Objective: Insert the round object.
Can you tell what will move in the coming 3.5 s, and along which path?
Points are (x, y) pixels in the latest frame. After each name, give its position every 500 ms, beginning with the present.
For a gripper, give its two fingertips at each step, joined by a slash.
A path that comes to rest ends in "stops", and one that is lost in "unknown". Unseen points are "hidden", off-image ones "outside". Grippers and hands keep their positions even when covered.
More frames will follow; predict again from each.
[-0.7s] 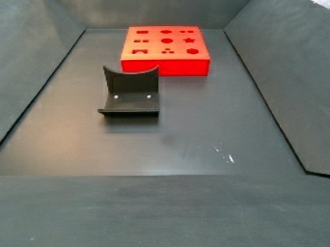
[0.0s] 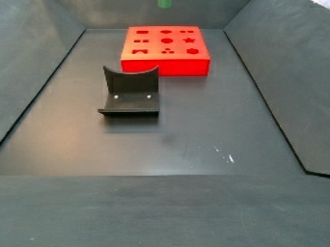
green cylindrical peg: (164, 2) (163, 9) (162, 16) (166, 21) (168, 22) (171, 26) (168, 32) (166, 37)
robot gripper: outside outside (155, 11)/(171, 13) (158, 15)/(174, 16) (161, 18)/(176, 19) (164, 22)/(179, 23) (161, 29)/(175, 30) (159, 34)/(173, 35)

